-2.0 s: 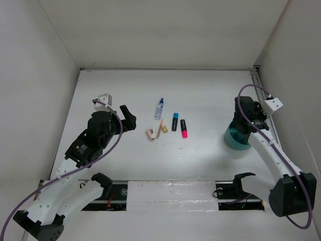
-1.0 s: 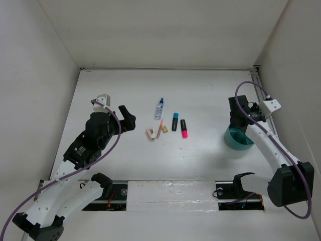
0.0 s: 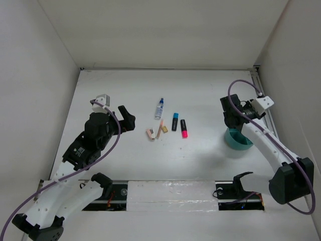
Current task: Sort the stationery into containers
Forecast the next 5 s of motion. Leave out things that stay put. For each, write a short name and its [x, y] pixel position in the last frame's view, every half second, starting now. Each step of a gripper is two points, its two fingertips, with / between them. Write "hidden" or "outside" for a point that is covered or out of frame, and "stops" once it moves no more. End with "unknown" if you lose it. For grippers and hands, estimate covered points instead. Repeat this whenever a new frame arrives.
slim orange pen: [160, 129] [160, 129] [160, 129] [160, 129] [160, 129] [159, 129] [162, 126] [173, 115] [242, 110] hidden hidden
robot's left gripper: [116, 120]/[134, 117] [110, 122]/[129, 116] [109, 122]/[127, 115] [109, 121]/[127, 115] [109, 122]/[128, 115] [109, 122]/[128, 115] [109, 121]/[128, 115] [109, 121]/[127, 115] [110, 121]/[129, 115] [113, 121]/[132, 116] [114, 121]/[133, 116]
robot's right gripper: [253, 114]/[258, 119] [204, 100]/[221, 106] [162, 111]/[171, 112] [157, 121]/[165, 121] [158, 121]/[163, 122] [160, 122]/[161, 122] [159, 122]/[160, 122] [174, 103]/[175, 104] [256, 99]/[257, 100] [268, 110]/[269, 111] [264, 112]/[265, 113]

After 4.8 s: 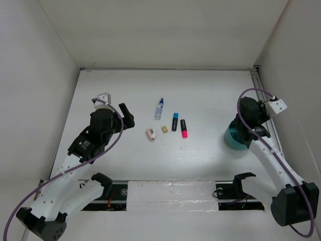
robot's right gripper: [267, 110]/[268, 111] [263, 112]/[264, 113] [260, 118]/[261, 119] [264, 116]/[265, 117] [269, 122]/[270, 123] [266, 123]/[267, 124] [265, 123]/[265, 123] [262, 122]/[264, 124] [257, 119]/[261, 124] [237, 101]/[249, 113] [194, 95]/[212, 98]

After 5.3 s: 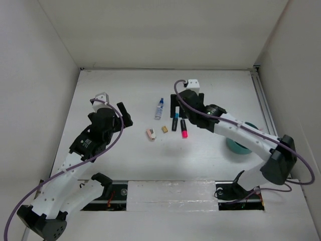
clear spray bottle with blue cap: [160, 109] [160, 109] [160, 109] [160, 109] [160, 109] [160, 109] [160, 106] [161, 92] [165, 93] [171, 97] [171, 99]
robot's left gripper: [110, 121]/[129, 115] [109, 121]/[128, 115] [127, 121]/[145, 117] [154, 106]/[171, 105] [153, 100]/[167, 99] [157, 108]/[165, 108] [158, 106]/[162, 107] [161, 89]/[165, 89] [169, 95]/[173, 96] [172, 95]/[176, 96] [172, 97]/[176, 98]
robot's right gripper: [173, 109]/[191, 108] [177, 121]/[192, 120] [187, 122]/[202, 122] [191, 125]/[206, 125] [189, 132]/[203, 130] [188, 132]/[202, 130] [187, 134]/[200, 132] [177, 131]/[188, 128] [167, 113]/[177, 108] [164, 109]/[169, 107] [165, 106]/[169, 104]

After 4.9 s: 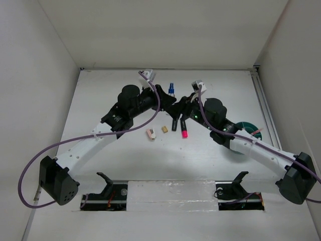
clear spray bottle with blue cap: [171, 99] [170, 98] [170, 100] [177, 102] [213, 106] [244, 112] [244, 114] [246, 115] [246, 117] hidden hidden
robot's left gripper: [172, 97]/[175, 98] [171, 97]/[175, 98] [172, 98]/[175, 99] [161, 100]/[175, 103] [135, 104]/[152, 102] [124, 120]/[143, 120] [122, 120]/[141, 121] [124, 121]/[142, 122] stops
robot's right gripper: [165, 107]/[170, 104] [164, 106]/[171, 103] [165, 106]/[170, 103] [169, 104]/[172, 102] [213, 107]/[219, 108] [236, 114]/[241, 117] [238, 116]/[243, 119] [241, 119]/[247, 123] stops

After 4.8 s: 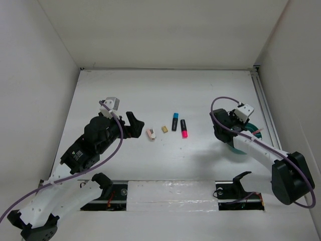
robot's left gripper: [125, 121]/[144, 122] [126, 121]/[144, 123] [126, 121]/[144, 123] [126, 121]/[144, 123] [126, 121]/[144, 123] [126, 121]/[144, 123] [123, 120]/[142, 120] [115, 123]/[134, 119] stops
robot's right gripper: [239, 121]/[244, 124] [241, 121]/[246, 125] [241, 121]/[246, 125] [241, 121]/[246, 125] [240, 121]/[246, 126] [240, 121]/[246, 126] [224, 109]/[240, 117] [192, 104]/[208, 105] [178, 124]/[190, 121] [177, 125]/[188, 122] [181, 123]/[189, 121]

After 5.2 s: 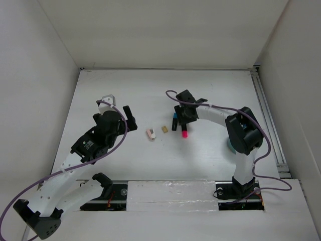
black highlighter with pink cap: [184, 129] [185, 129] [191, 126] [232, 110] hidden hidden hidden hidden hidden hidden hidden
robot's right gripper: [180, 124]/[188, 122] [182, 124]/[186, 123] [187, 121]/[191, 120] [231, 93]/[235, 94] [272, 104]/[276, 108] [277, 112]/[280, 117] [273, 122]/[276, 127] [273, 123]/[276, 127] [269, 124]/[272, 128] [268, 123]/[270, 127] [265, 120]/[270, 126]

